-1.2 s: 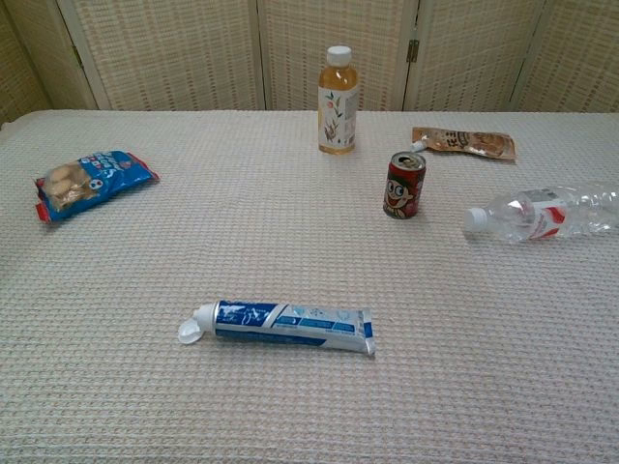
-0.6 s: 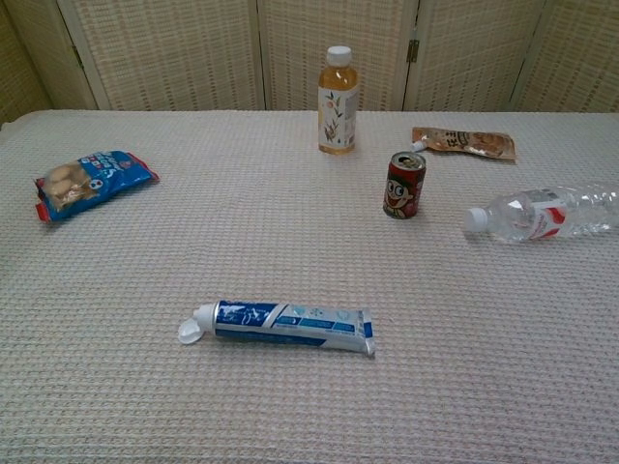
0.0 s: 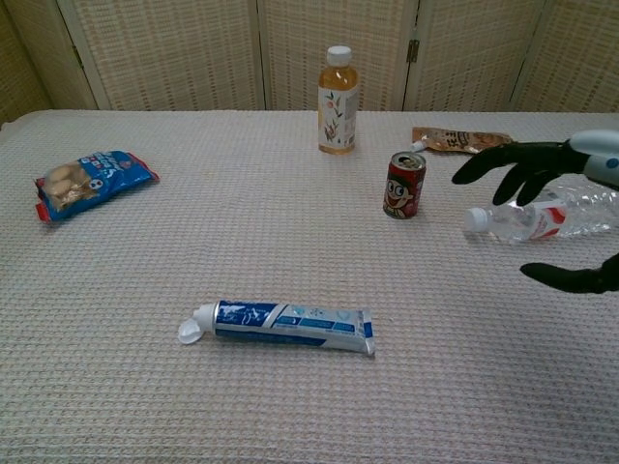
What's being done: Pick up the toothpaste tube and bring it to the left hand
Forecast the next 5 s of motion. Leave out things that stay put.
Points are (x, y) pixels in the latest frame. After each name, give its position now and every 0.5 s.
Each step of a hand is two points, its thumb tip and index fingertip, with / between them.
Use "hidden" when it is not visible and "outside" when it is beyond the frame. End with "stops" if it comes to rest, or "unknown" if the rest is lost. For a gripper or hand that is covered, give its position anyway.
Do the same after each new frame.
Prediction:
blue and white toothpaste tube: (282, 326) (282, 326) (282, 326) (280, 327) (277, 323) (286, 291) (311, 222) (307, 186) (282, 190) (265, 207) (253, 227)
left robot hand: outside outside outside outside outside outside (19, 185)/(58, 27) (78, 171)/(110, 11) (142, 162)/(157, 1) (156, 161)/(160, 0) (160, 158)/(156, 0)
right robot hand: (522, 269)/(454, 180) (377, 314)/(317, 215) (309, 337)/(265, 263) (284, 343)/(255, 293) (272, 339)/(254, 301) (278, 301)/(265, 263) (307, 234)/(295, 184) (309, 203)/(298, 142) (288, 208)/(277, 143) (270, 227)/(260, 158) (257, 249)/(248, 177)

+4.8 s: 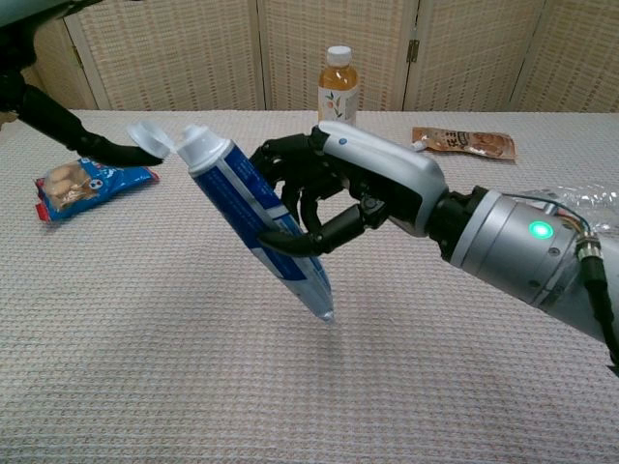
blue and white toothpaste tube: (256, 218) (248, 242) (241, 219) (182, 208) (156, 209) (161, 217) (165, 225) (218, 238) (314, 264) (340, 298) (336, 299)
left robot hand: (161, 160)/(160, 0) (159, 155)/(150, 0) (146, 115)/(141, 9) (160, 0)/(238, 6) (186, 39)/(257, 44) (190, 77)/(252, 68) (192, 111)/(248, 89) (150, 70)/(213, 63) (104, 73)/(162, 69) (57, 101)/(97, 70) (24, 130)/(46, 65)
right robot hand: (260, 239)/(251, 168) (253, 265)/(244, 191) (244, 242)/(240, 166) (186, 234)/(182, 160) (150, 228)/(155, 158) (153, 234)/(157, 166) (155, 240)/(158, 173) (216, 254)/(207, 192) (319, 276)/(292, 230) (383, 249)/(331, 202) (432, 188)/(368, 133)

